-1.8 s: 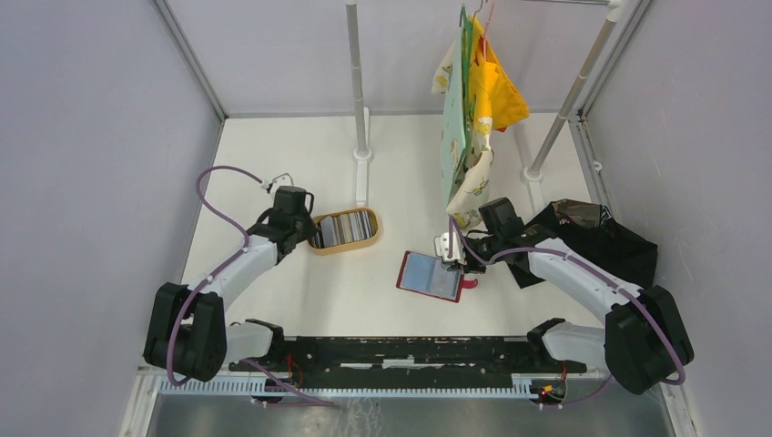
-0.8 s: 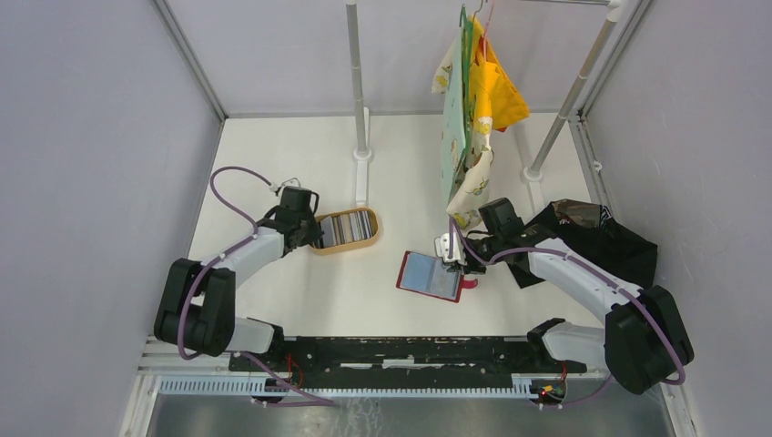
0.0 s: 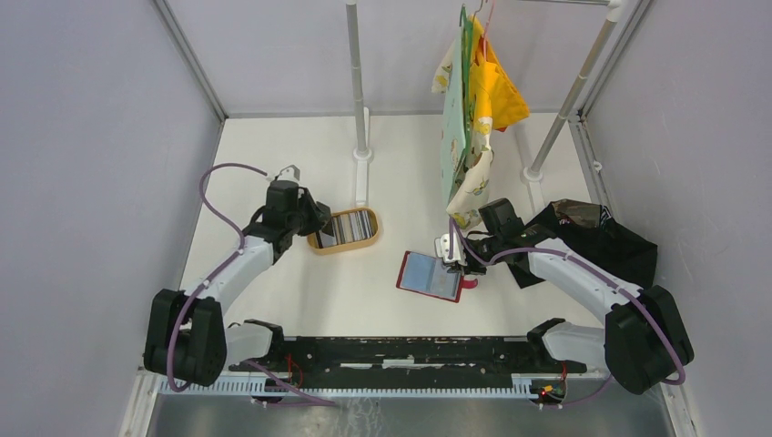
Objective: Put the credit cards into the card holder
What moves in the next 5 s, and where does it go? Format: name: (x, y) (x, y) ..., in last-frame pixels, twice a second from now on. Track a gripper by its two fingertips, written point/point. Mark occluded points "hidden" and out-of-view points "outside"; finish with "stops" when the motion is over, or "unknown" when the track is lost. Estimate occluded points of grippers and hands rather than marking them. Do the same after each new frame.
black credit card: (324, 223) (330, 224) (336, 224) (340, 225) (342, 225) (345, 224) (368, 237) (401, 258) (411, 261) (416, 263) (419, 264)
robot's left gripper: (327, 217)/(327, 217) (341, 222)/(341, 222) (340, 223)/(342, 222) (334, 222)/(336, 221) (326, 225)/(326, 225) (322, 217)/(322, 217) (381, 243)/(381, 243) (408, 261)/(408, 261) (415, 261)/(415, 261) stops
robot's right gripper: (447, 271)/(446, 266) (447, 271)/(446, 266) (447, 272)/(446, 267) (447, 273)/(446, 268) (447, 273)/(446, 268) (447, 273)/(446, 268) (441, 287)/(434, 264) (432, 288)/(426, 263) (428, 284)/(424, 264) (425, 278)/(423, 268) (424, 276)/(423, 272)

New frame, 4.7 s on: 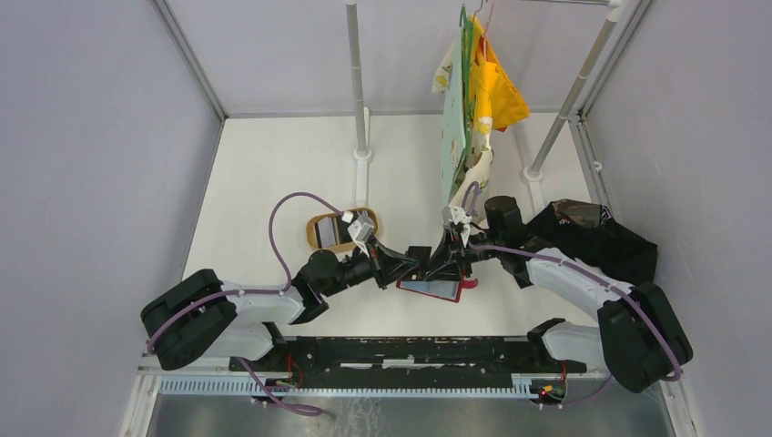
robot's right gripper: (424, 278)/(422, 269) (424, 276)/(423, 272) (429, 277)/(427, 268) (431, 274)/(429, 267) (431, 268)/(430, 258) (446, 252)/(446, 236) (446, 307)/(445, 305) (448, 288)/(448, 287) (459, 280)/(459, 279) (463, 277)/(462, 274) (463, 274)/(463, 272)

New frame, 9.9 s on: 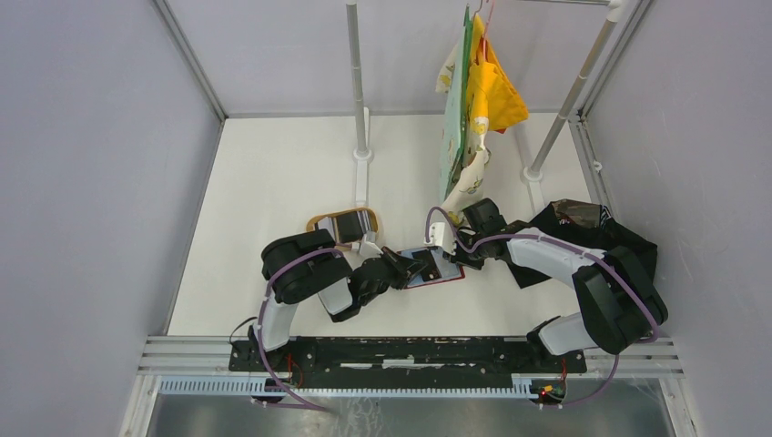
robot's right gripper: (457, 264)/(457, 260) (456, 264)/(457, 260) (456, 264)/(457, 259) (438, 277)/(438, 273) (423, 286)/(423, 285) (427, 276)/(427, 276) (434, 271)/(434, 271) (442, 269)/(442, 269) (443, 266)/(443, 265) (427, 259)/(427, 259) (429, 258)/(429, 258)

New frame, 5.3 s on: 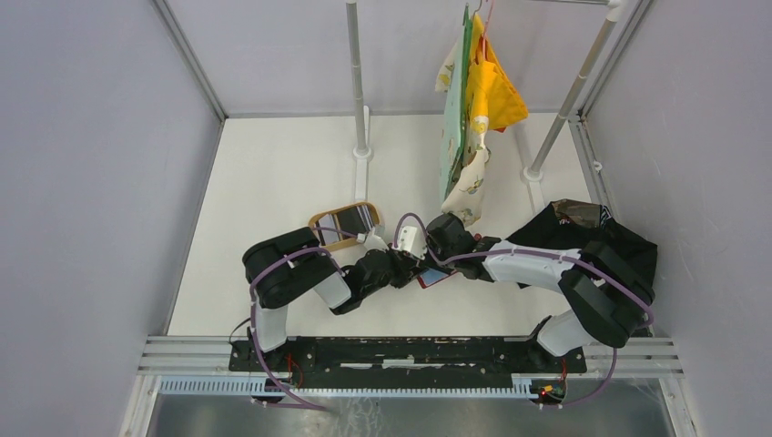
robot's left gripper: (427, 265)/(427, 265) (427, 265)/(427, 265) (427, 265)/(427, 265) (427, 265)/(427, 265) (422, 257)/(422, 257) (360, 226)/(393, 226) (308, 227)/(336, 218) (317, 227)/(332, 223) (321, 227)/(331, 225) stops
robot's right gripper: (432, 257)/(432, 257) (442, 247)/(442, 247) (434, 260)/(434, 260) (441, 255)/(441, 255) (436, 253)/(436, 248) (435, 284)/(428, 254) (391, 256)/(388, 228) (383, 251)/(382, 228) stops

